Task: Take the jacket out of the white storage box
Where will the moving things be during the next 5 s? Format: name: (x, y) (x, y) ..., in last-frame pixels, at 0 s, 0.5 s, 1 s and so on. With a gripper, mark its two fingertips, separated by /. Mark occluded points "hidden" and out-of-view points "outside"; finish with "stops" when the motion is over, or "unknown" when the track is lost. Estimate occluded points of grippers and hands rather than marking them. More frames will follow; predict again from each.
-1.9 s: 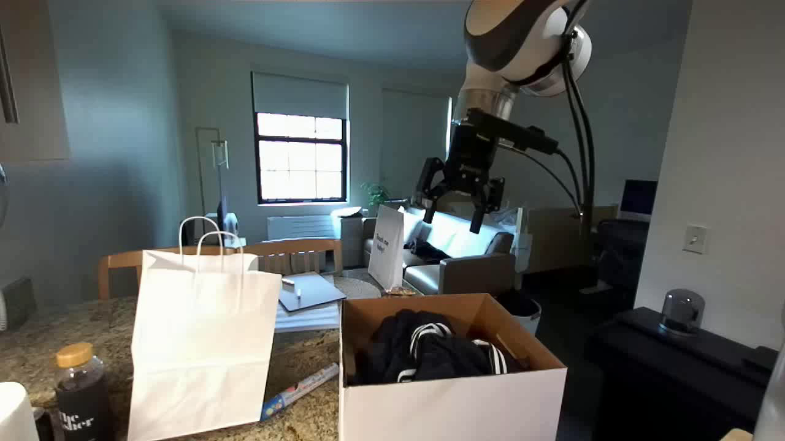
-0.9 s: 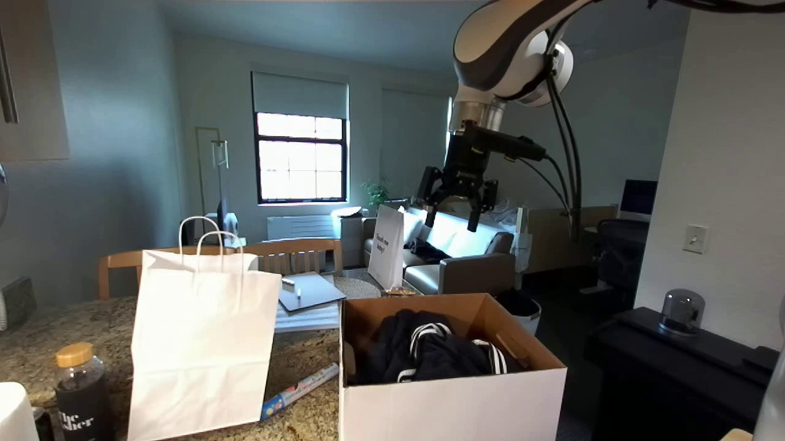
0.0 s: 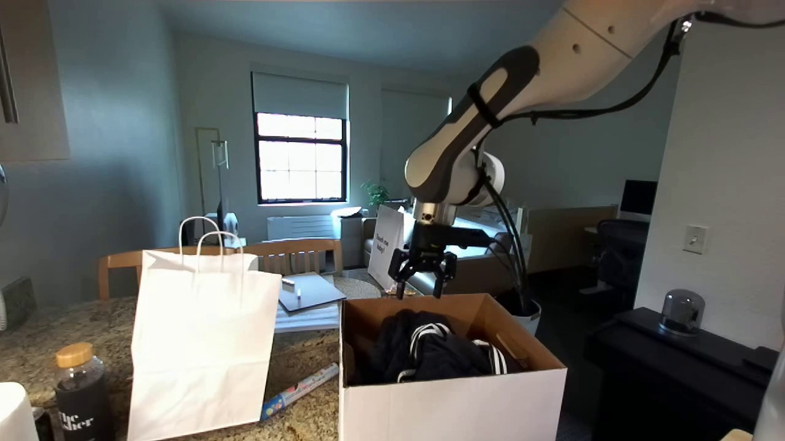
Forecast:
dark jacket with white stripes: (432, 360) (432, 361) (429, 365) (426, 367) (426, 367) (424, 363) (417, 340) (405, 302) (393, 264) (393, 235) (385, 218)
gripper: (435, 297)/(401, 298) (420, 344)/(384, 347) (420, 364)/(385, 367) (398, 376)/(370, 379) (387, 374)/(376, 374) (385, 366)/(381, 366) (381, 315)/(377, 314) (385, 245)/(381, 244) (385, 156)/(381, 155) (400, 90)/(396, 87) (386, 64)/(381, 62)

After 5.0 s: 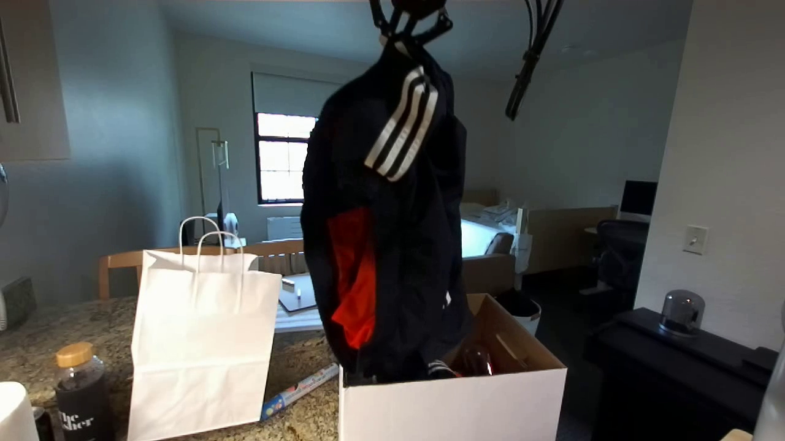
dark jacket with white stripes: (385, 218) (346, 134) (320, 100) (244, 161) (228, 273) (284, 379) (278, 416) (219, 416) (270, 424) (310, 419) (313, 419)
gripper: (386, 64)/(381, 62) outside outside outside (224, 113)/(217, 109) (281, 317)/(273, 316) (237, 396)/(229, 398) (123, 406)/(112, 408) outside (148, 408)/(63, 425) (261, 275)/(198, 265)

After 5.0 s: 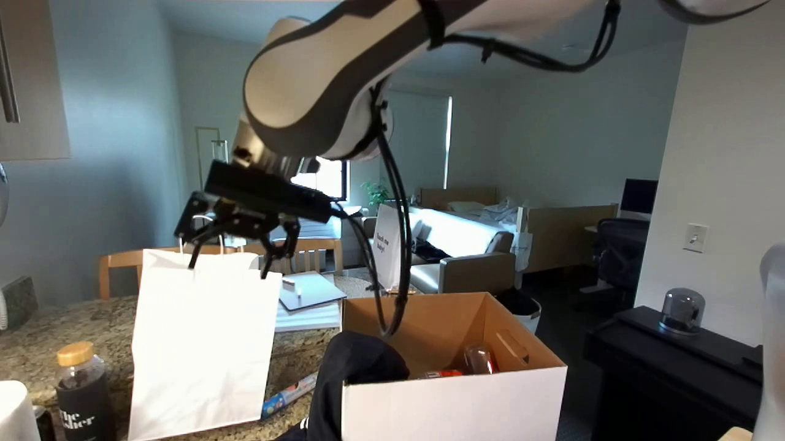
dark jacket with white stripes: (313, 419) (313, 419) (313, 419) (313, 419) (313, 419) (313, 419) (313, 419) (313, 419) (306, 401) (297, 379) (265, 353)
gripper: (261, 275)/(198, 265) (372, 228)/(330, 212) (436, 256)/(397, 243) (424, 308)/(383, 296) (409, 333)/(377, 320) (390, 346)/(365, 330) (383, 362)/(358, 345) (382, 380)/(355, 368) (374, 379)/(355, 377) (349, 309)/(347, 309) (302, 214)/(300, 213)

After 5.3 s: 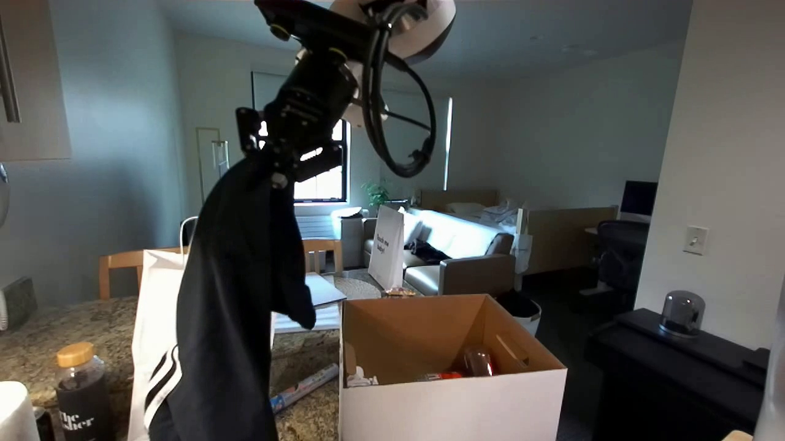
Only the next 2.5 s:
dark jacket with white stripes: (229, 337) (219, 383) (242, 434) stops
gripper: (253, 204)/(249, 203) (231, 305)/(218, 302) (265, 354)/(204, 350) (296, 319)/(216, 311) (367, 202)/(311, 183) (493, 143)/(450, 132)

